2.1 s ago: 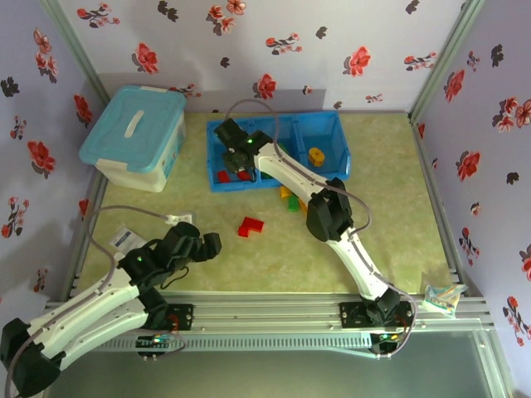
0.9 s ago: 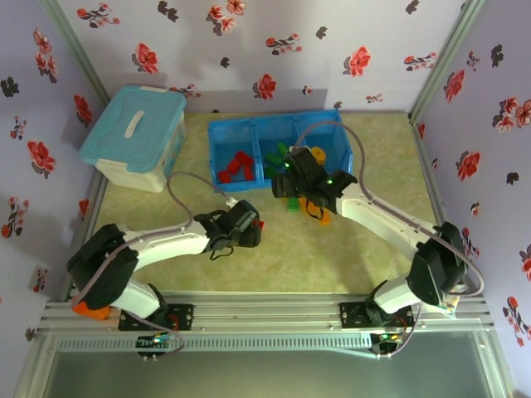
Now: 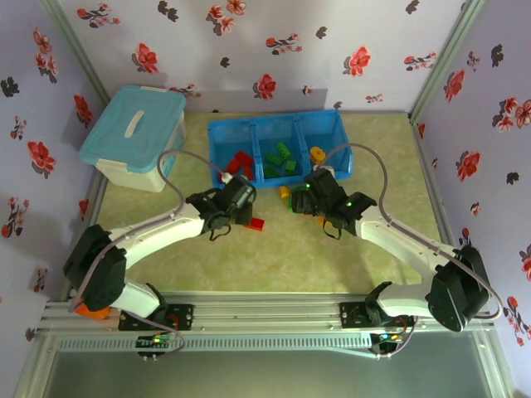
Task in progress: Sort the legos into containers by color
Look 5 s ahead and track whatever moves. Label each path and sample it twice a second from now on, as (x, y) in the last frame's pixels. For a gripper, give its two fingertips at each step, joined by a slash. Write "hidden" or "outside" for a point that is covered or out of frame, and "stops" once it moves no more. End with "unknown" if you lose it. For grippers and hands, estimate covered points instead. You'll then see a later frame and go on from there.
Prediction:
red lego brick: (233, 167) hidden hidden hidden (229, 157) (229, 157) (229, 157) hidden hidden (229, 157) (229, 157)
long red lego brick: (253, 224) (253, 224) (253, 224) (253, 224) hidden hidden hidden hidden hidden (222, 166) (222, 166)
robot's left gripper: (237, 209)/(246, 210) (223, 174)/(232, 174) (215, 168)/(236, 167) (209, 168)/(231, 168) (238, 212)/(262, 216) (242, 222)/(265, 227) (244, 217)/(258, 220) (214, 167)/(229, 165) (213, 159)/(239, 156) (212, 173)/(238, 173) (199, 213)/(224, 211)
robot's right gripper: (300, 198)/(325, 199) (314, 202)/(340, 204) (324, 205)/(350, 207) (324, 205)/(351, 208) (322, 206)/(352, 209) (321, 206)/(352, 210) (322, 209)/(352, 213) (324, 214)/(353, 217) (326, 216)/(356, 220) (314, 220)/(338, 222) (282, 208)/(303, 209)

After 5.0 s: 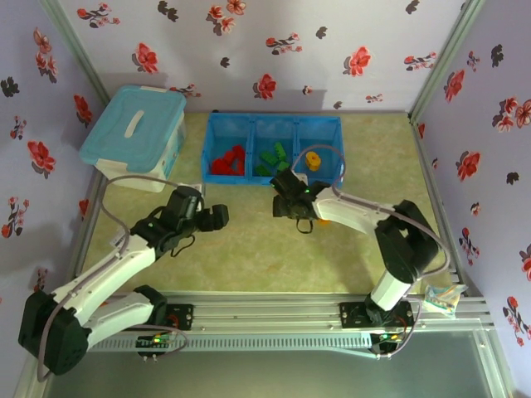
robot's left gripper: (199, 213)/(224, 211) (195, 217)/(220, 214) (194, 217)/(218, 214) (194, 217)/(217, 214) (196, 219)/(219, 217) (213, 224)/(237, 225) (255, 202)/(278, 203) (276, 193)/(293, 194) (277, 195)/(286, 195) (270, 197)/(275, 198) (299, 152)/(304, 152)
robot's right gripper: (282, 208)/(302, 209) (281, 210)/(299, 211) (283, 207)/(296, 208) (283, 207)/(291, 207) (268, 161)/(276, 161) (269, 163)/(295, 161) (327, 194)/(355, 199) (342, 204)/(369, 212) (344, 205)/(371, 214) (345, 207)/(372, 216) (344, 209)/(370, 219)

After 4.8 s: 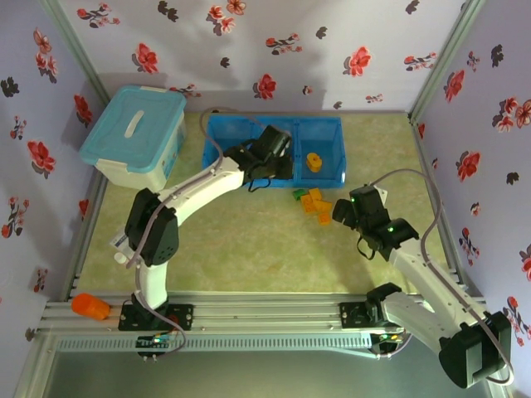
small yellow lego brick: hidden hidden (307, 173) (319, 176) (319, 176) (319, 176) (319, 176) (320, 176) (320, 175) (321, 170) (321, 170)
small yellow lego brick: (324, 218) (324, 218) (324, 218) (324, 218) hidden hidden hidden (308, 171) (312, 170) stops
robot's left gripper: (284, 168)/(288, 169) (309, 157)/(314, 157) (305, 159)/(327, 163) (283, 169)/(302, 174) (246, 206)/(263, 209) (237, 206)/(254, 207) (243, 224)/(258, 226) (262, 217)/(278, 220) (285, 197)/(300, 201) (290, 187)/(306, 191) (287, 194)/(303, 198)
robot's right gripper: (343, 208)/(370, 217) (346, 213)/(373, 223) (341, 217)/(367, 227) (329, 225)/(350, 231) (317, 219)/(334, 222) (316, 219)/(322, 219) (318, 164)/(324, 164) (314, 167)/(339, 169) (331, 195)/(356, 200) (331, 202)/(356, 208) (332, 207)/(357, 213)

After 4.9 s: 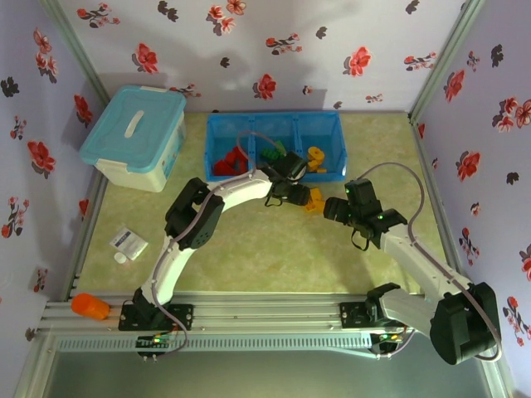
yellow lego brick: (323, 206) (323, 206) (323, 206) (323, 206) (323, 206) (323, 206) (323, 206) hidden hidden hidden (311, 201)
robot's left gripper: (287, 194)/(303, 198) (289, 193)/(302, 197) (291, 194)/(298, 196) (279, 200)/(286, 202) (266, 152)/(286, 155) (254, 171)/(277, 176) (228, 194)/(252, 197) (216, 200)/(240, 201) (214, 201)/(237, 202) (213, 204)/(235, 204) (213, 210)/(235, 211)
robot's right gripper: (332, 207)/(357, 213) (332, 207)/(357, 213) (332, 207)/(357, 213) (333, 211)/(356, 217) (331, 211)/(355, 218) (323, 220)/(347, 225) (306, 217)/(328, 218) (305, 215)/(324, 215) (301, 214)/(317, 212) (291, 213)/(298, 212) (303, 179)/(311, 179)

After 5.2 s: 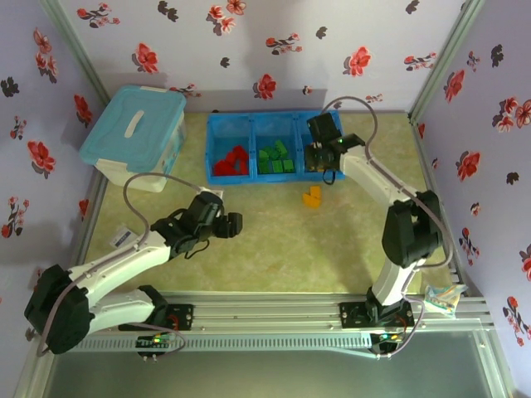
yellow lego brick: (311, 201) (311, 201) hidden hidden (298, 204) hidden hidden (319, 161) hidden hidden hidden
robot's left gripper: (216, 217)/(238, 219) (217, 216)/(239, 217) (216, 217)/(238, 218) (215, 219)/(237, 220) (216, 219)/(237, 220) (214, 219)/(234, 220) (212, 217)/(232, 218) (204, 215)/(225, 216) (204, 217)/(224, 218) stops
robot's right gripper: (312, 160)/(320, 160) (310, 159)/(332, 159) (306, 205)/(328, 204) (294, 207)/(312, 203) (289, 198)/(303, 195) (294, 202)/(299, 201) (319, 158)/(324, 158) (313, 147)/(336, 147) (311, 186)/(331, 185) (306, 197)/(322, 197) (309, 197)/(317, 196)

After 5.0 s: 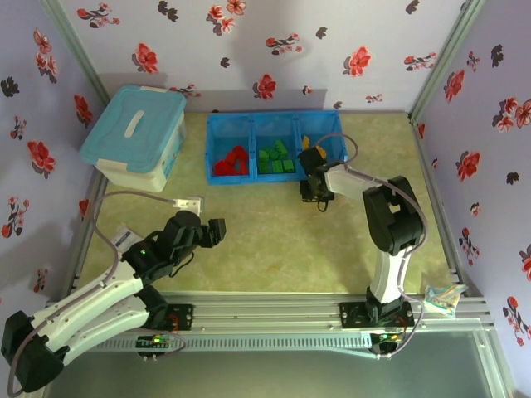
robot's left gripper: (201, 220)/(221, 220) (199, 218)/(219, 218) (197, 217)/(218, 218) (181, 215)/(209, 214) (153, 204)/(187, 201) (131, 212)/(167, 206) (133, 221)/(167, 216) (131, 222)/(164, 214) (131, 221)/(164, 213) (130, 218)/(164, 211) (132, 217)/(165, 210)
robot's right gripper: (309, 197)/(317, 196) (321, 160)/(329, 161) (316, 156)/(345, 157) (334, 166)/(365, 170) (361, 179)/(395, 186) (375, 205)/(407, 216) (376, 215)/(408, 227) (379, 215)/(410, 227) (378, 212)/(409, 224) (372, 207)/(404, 216) (371, 206)/(402, 215)

